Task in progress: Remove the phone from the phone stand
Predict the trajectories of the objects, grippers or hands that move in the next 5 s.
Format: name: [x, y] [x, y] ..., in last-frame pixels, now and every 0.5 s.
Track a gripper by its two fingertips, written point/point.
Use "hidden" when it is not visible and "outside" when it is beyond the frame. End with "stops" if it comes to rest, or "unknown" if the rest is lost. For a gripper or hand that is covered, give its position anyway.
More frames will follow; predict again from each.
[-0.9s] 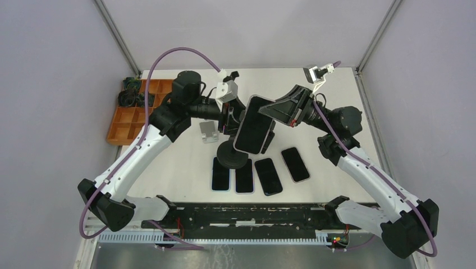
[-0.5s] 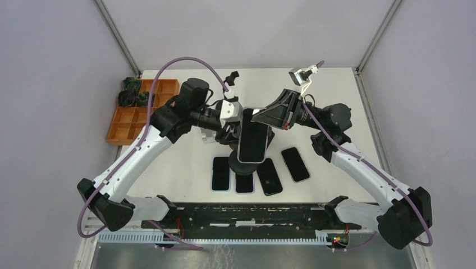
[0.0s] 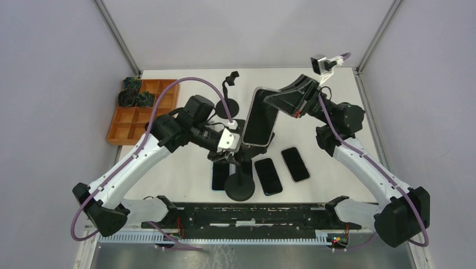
black phone with pale edge: [261, 117] [285, 92] [308, 143] [316, 159] stops
black round-base clamp phone stand: [243, 173] [237, 178] [239, 174] [245, 167] [251, 159] [246, 168] [243, 171] [241, 172] [239, 174] [240, 175] [238, 180]
robot's left gripper: [244, 153]/[240, 164] [237, 165]/[235, 168] [237, 161]/[236, 164] [241, 152]/[240, 155] [246, 145]/[245, 148] [243, 153]/[242, 156] [242, 156]/[240, 159] [240, 156]/[239, 160] [239, 157]/[238, 160] [240, 156]/[239, 159] [237, 161]/[236, 164]
robot's right gripper: [265, 96]/[264, 95] [294, 73]/[294, 73] [308, 136]/[310, 136] [311, 147]/[313, 147] [305, 128]/[323, 129] [272, 132]/[279, 112] [248, 162]/[247, 141] [248, 164]/[248, 148] [245, 167]/[244, 153] [244, 167]/[244, 157] [239, 170]/[238, 161]

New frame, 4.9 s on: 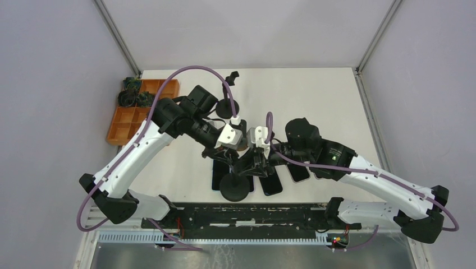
black round-base clamp phone stand: [237, 181] [245, 172] [248, 117] [274, 90] [279, 86] [274, 90] stops
robot's left gripper: [237, 161]/[236, 164] [244, 140]/[234, 167] [210, 99]/[218, 124] [189, 106]/[204, 122] [187, 118]/[202, 131] [188, 121]/[203, 133] [181, 112]/[199, 123] [184, 139]/[201, 148] [185, 133]/[202, 141] [179, 127]/[197, 132] [174, 125]/[193, 129]
robot's right gripper: [239, 170]/[238, 161] [242, 163]/[244, 153] [256, 101]/[262, 92] [271, 70]/[279, 65] [279, 68]/[285, 64] [273, 73]/[281, 69] [289, 71]/[312, 61] [322, 145]/[345, 149] [332, 136]/[354, 143] [335, 127]/[357, 136] [325, 127]/[348, 131]

